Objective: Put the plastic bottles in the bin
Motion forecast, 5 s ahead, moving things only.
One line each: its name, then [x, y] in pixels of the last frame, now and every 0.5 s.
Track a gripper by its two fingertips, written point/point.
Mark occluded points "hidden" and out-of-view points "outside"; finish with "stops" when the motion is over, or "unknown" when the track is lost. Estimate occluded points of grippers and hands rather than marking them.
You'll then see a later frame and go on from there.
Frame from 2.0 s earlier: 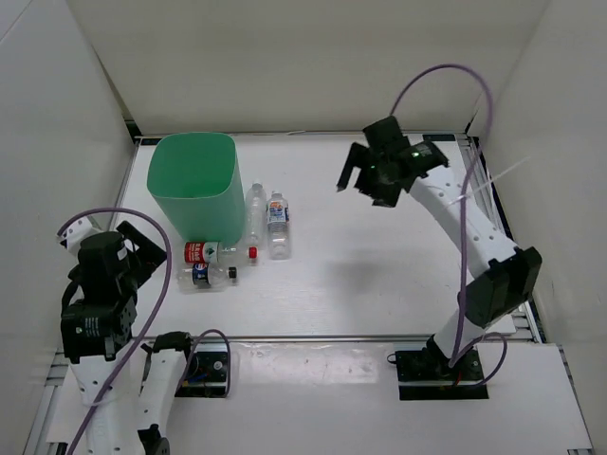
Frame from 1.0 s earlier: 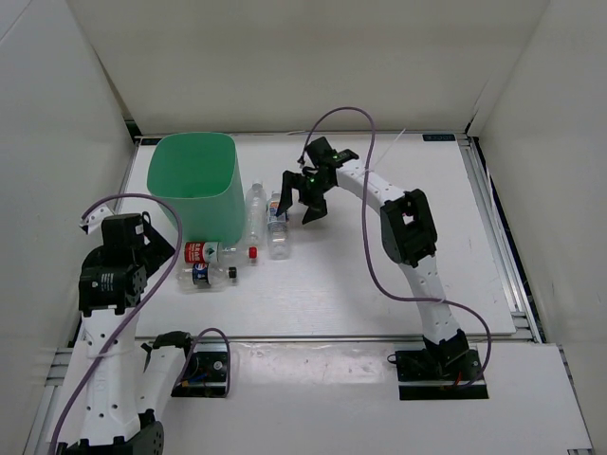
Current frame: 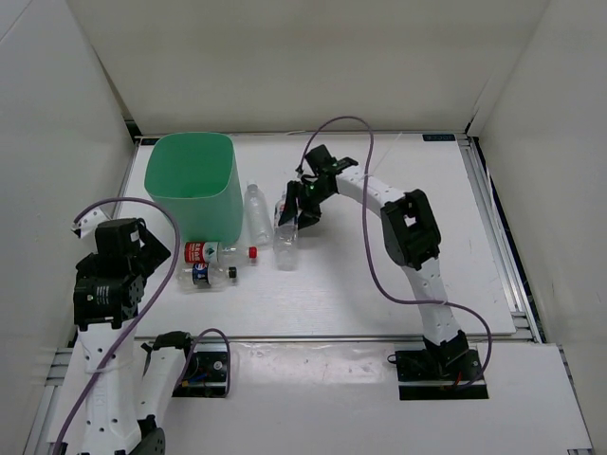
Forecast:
clear bottle with blue and orange label: [285, 232] [241, 125] [212, 164] [206, 196] [206, 196] [206, 196] [205, 196] [204, 196] [204, 196] hidden hidden
clear unlabelled bottle: [257, 214] [265, 213] [262, 216] [264, 214] [263, 215] [259, 216] [262, 193] [270, 141] [203, 141] [200, 193] [202, 191]
robot's left gripper: [123, 276]/[154, 250] [127, 269]/[160, 244] [128, 250]/[166, 232] [117, 261]/[154, 239] [131, 265]/[167, 245] [138, 266]/[174, 248] [139, 268]/[173, 249] [156, 269]/[184, 243] [153, 274]/[180, 246] [177, 283]/[197, 252] [203, 291]/[209, 259]
robot's right gripper: [280, 224]/[293, 229] [240, 110]/[252, 114] [185, 160]/[214, 149] [271, 130]/[299, 125] [267, 205]/[288, 204] [260, 211]/[280, 211] [253, 229]/[264, 230] [273, 175]/[283, 178] [187, 142]/[205, 133] [214, 146]/[250, 124] [261, 159]/[299, 133]

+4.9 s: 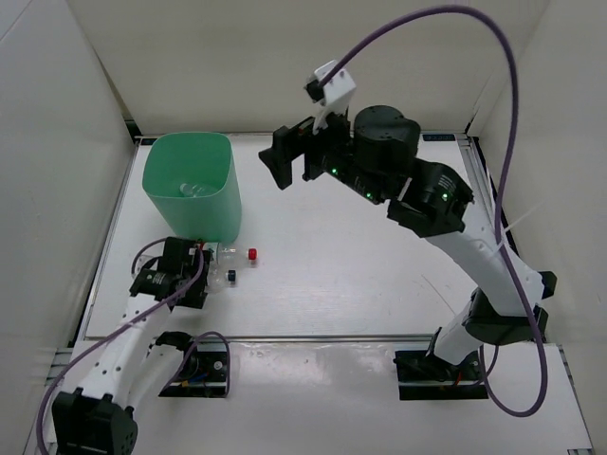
small bottle with black cap: [206, 276] [201, 287] [199, 276] [199, 277] [199, 279] [197, 279] [189, 266] [149, 159] [197, 171] [206, 175] [206, 175]
robot's left gripper: [204, 293]/[210, 261] [202, 299]/[207, 274] [177, 246]/[176, 221] [188, 281]/[192, 249] [192, 294]/[199, 264] [190, 287]/[193, 267] [182, 277]/[183, 256] [121, 151]/[130, 128] [116, 147]/[135, 113] [184, 276]/[189, 246] [195, 279]/[196, 250]
robot's right gripper: [261, 152]/[301, 127] [284, 174]/[322, 147] [303, 174]/[342, 150] [301, 180]/[339, 157] [300, 187]/[336, 163] [296, 191]/[331, 166] [295, 195]/[330, 170] [298, 186]/[335, 165] [314, 197]/[351, 179] [320, 206]/[356, 190] [323, 208]/[357, 193]

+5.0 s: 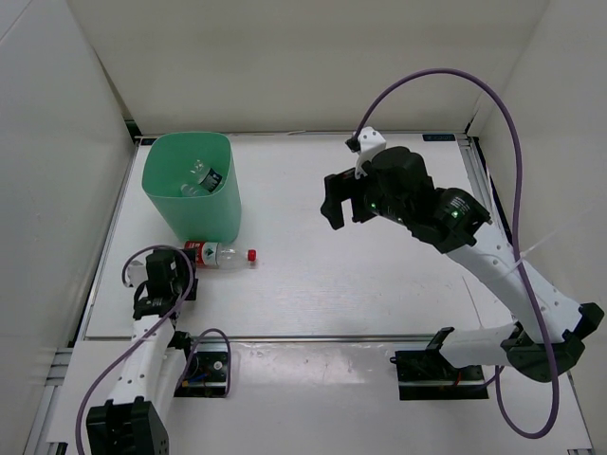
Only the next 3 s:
bottle with red label and red cap: [216, 255] [218, 254] [221, 257] [203, 229] [161, 153] [186, 167] [198, 176]
robot's left gripper: [195, 278]/[195, 250] [197, 271]/[200, 243] [201, 262]/[203, 246] [189, 244]/[191, 227] [112, 133]/[127, 115] [103, 165]/[138, 141] [97, 262]/[123, 232]
robot's right gripper: [323, 208]/[357, 193] [331, 211]/[365, 196] [331, 216]/[364, 202] [331, 215]/[365, 204] [317, 213]/[348, 203] [327, 194]/[360, 190] [373, 199]/[406, 208]

